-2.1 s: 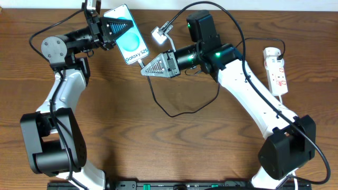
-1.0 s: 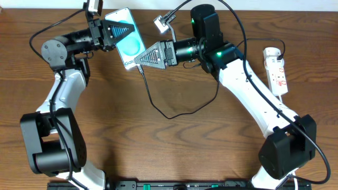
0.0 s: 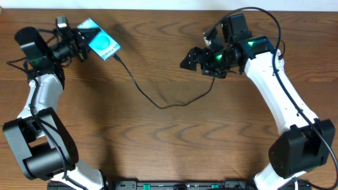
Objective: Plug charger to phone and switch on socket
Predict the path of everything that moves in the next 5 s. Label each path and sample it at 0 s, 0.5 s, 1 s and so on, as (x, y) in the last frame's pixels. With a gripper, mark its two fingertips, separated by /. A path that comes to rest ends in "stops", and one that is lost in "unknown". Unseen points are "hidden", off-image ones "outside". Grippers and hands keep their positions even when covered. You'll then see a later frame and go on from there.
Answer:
blue-screen Galaxy phone: (99, 39) (115, 68) (120, 85) (121, 95) (123, 103) (125, 103) (129, 102) stops
black charging cable: (199, 98) (212, 108) (219, 112) (223, 113) (227, 114) (230, 114) (232, 112) stops
robot's left gripper: (101, 32)/(101, 31) (119, 66)/(119, 65) (119, 81)/(120, 80) (122, 94)/(123, 94) (124, 101)/(124, 100) (122, 102)/(126, 98) (121, 104)/(129, 98) (119, 106)/(132, 94) (113, 109)/(128, 94) (98, 88)/(117, 75) (97, 92)/(116, 79)
robot's right gripper: (182, 66)/(202, 72) (189, 69)/(212, 74) (188, 73)/(211, 77) (186, 75)/(209, 78) (185, 75)/(209, 78) (185, 75)/(209, 78) (185, 75)/(209, 78) (185, 75)/(209, 78) (187, 75)/(211, 77) (248, 46)/(272, 59) (323, 38)/outside

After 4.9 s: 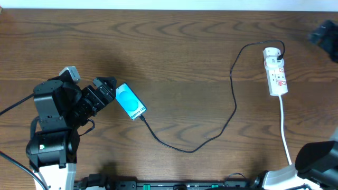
robot's right gripper: (312, 33)/(335, 51) (300, 46)/(318, 61) (282, 54)/(299, 65) (271, 57)/(288, 66) (265, 60)/(282, 68) (263, 60)/(281, 68) (263, 62)/(281, 69) (263, 63)/(281, 71) (257, 63)/(274, 72) (265, 56)/(284, 65) (264, 56)/(283, 65)

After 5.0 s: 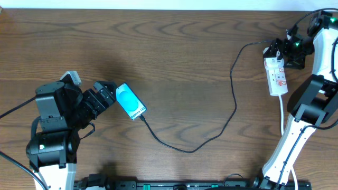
robot's right gripper: (264, 56)/(283, 65) (264, 56)/(283, 65) (262, 58)/(281, 67) (262, 58)/(280, 67) (261, 59)/(280, 68) (261, 59)/(280, 68) (260, 60)/(279, 69) (260, 59)/(279, 68) (270, 54)/(291, 66) (288, 33)/(322, 44) (291, 33)/(327, 44)

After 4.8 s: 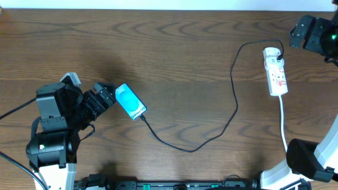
robot's left gripper: (96, 101)/(115, 86) (96, 101)/(115, 86) (91, 120)/(113, 105) (78, 107)/(100, 99) (76, 116)/(96, 105) (79, 114)/(101, 106) (81, 111)/(109, 108) stops
robot's right gripper: (291, 33)/(327, 44) (292, 33)/(327, 44) (292, 33)/(327, 44) (292, 33)/(327, 45) (292, 33)/(327, 45) (292, 33)/(327, 45) (292, 33)/(327, 45) (292, 33)/(327, 45) (292, 33)/(327, 45) (292, 33)/(327, 45) (290, 22)/(327, 31)

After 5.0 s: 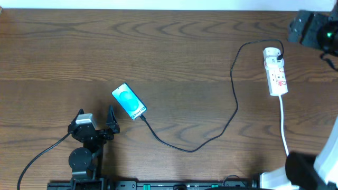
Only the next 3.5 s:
robot's right gripper: (290, 22)/(327, 31) (282, 40)/(320, 46) (261, 88)/(294, 90) (248, 107)/(278, 109) stops

